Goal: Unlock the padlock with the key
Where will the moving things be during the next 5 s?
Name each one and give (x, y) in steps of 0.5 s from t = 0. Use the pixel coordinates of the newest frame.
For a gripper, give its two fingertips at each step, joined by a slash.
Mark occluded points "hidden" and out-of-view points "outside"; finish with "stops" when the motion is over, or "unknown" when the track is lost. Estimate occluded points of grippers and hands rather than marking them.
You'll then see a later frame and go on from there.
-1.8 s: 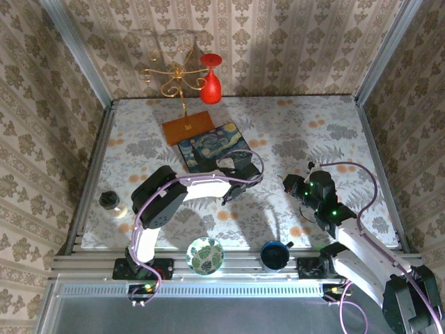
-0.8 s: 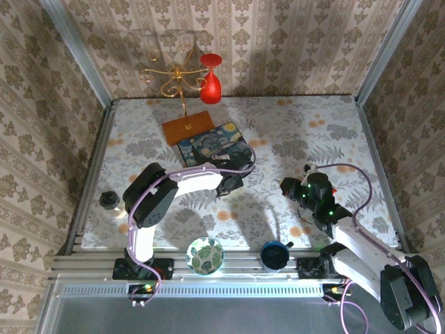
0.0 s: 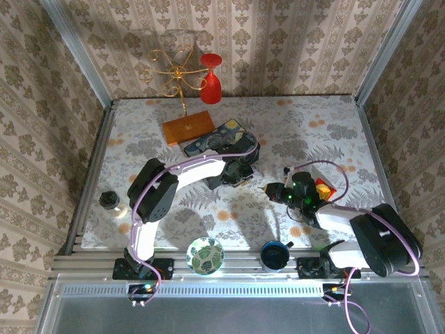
Starry Night patterned box: (222, 152) (224, 152) (226, 152) (227, 152) (228, 152) stops
small brass padlock: (245, 179) (249, 178) (252, 176) (255, 174) (257, 174) (258, 173) stops
small key: hidden (254, 183) (259, 181) (262, 179) (264, 178) (265, 175) stops
robot's left gripper: (241, 182)/(247, 178) (246, 181)/(251, 177) (251, 178)/(256, 173) (254, 176)/(259, 171) (256, 175)/(260, 170) (257, 175)/(261, 170) (258, 174)/(263, 169) stops
robot's right gripper: (265, 187)/(266, 188) (262, 183)/(262, 183) (268, 183)/(268, 183) (267, 182)/(267, 182) (268, 180)/(268, 180) (272, 174)/(272, 174) stops

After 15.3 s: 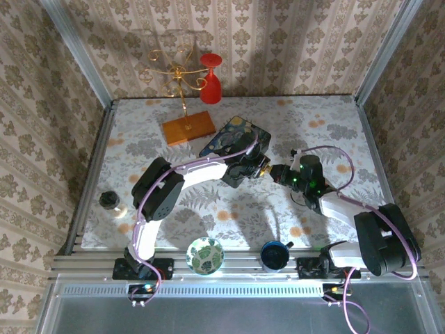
robot's right gripper: (271, 168)/(271, 168) (270, 169)/(270, 169) (267, 168)/(267, 168) (266, 168)/(267, 169) (275, 164)/(281, 170) (272, 174)/(278, 176) (268, 176)/(271, 178) (268, 174)/(272, 176) (266, 174)/(268, 175) (267, 173)/(267, 174) (261, 170)/(261, 171)

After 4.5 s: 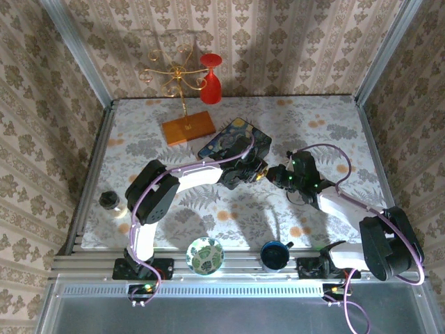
Starry Night patterned box: (234, 153) (229, 151) (224, 150) (226, 150) (230, 151) (234, 152) stops
small brass padlock: (262, 172) (259, 169) (256, 167) (257, 167) (260, 169) (263, 170) (264, 170) (264, 170) (264, 171) (261, 174) (254, 179)
small key: (267, 175) (264, 172) (262, 170) (263, 172) (265, 176) (268, 178) (268, 180) hidden (268, 180) (264, 182) (255, 186)
robot's left gripper: (262, 173)/(266, 168) (256, 169)/(259, 164) (255, 168)/(258, 163) (257, 169)/(261, 164) (262, 174)/(266, 168) (264, 180)/(271, 170) (241, 164)/(258, 148) (211, 161)/(233, 151) (202, 157)/(225, 150) stops
robot's right gripper: (267, 173)/(267, 174) (261, 170)/(261, 170) (260, 169)/(260, 169) (263, 167)/(261, 177) (272, 167)/(273, 180) (287, 169)/(295, 180) (280, 173)/(299, 183) (258, 170)/(272, 170) (261, 164)/(270, 165) (257, 174)/(265, 175) (258, 181)/(267, 182)

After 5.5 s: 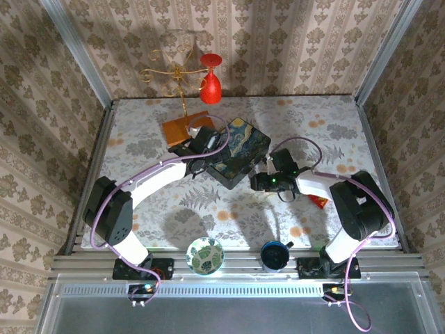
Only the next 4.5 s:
small brass padlock: (253, 178) (253, 177) (253, 177) (252, 177) (249, 177) (248, 176) stops
robot's left gripper: (199, 157)/(223, 150) (200, 151)/(225, 148) (201, 147)/(225, 149) (200, 149)/(224, 152) stops
robot's right gripper: (253, 184)/(263, 185) (252, 185)/(262, 185) (255, 185)/(261, 184) (255, 183)/(255, 183) (258, 179)/(263, 179) (249, 176)/(255, 177) (244, 173)/(249, 174) (243, 173)/(247, 175) (244, 178)/(246, 179) (247, 178)/(248, 178)

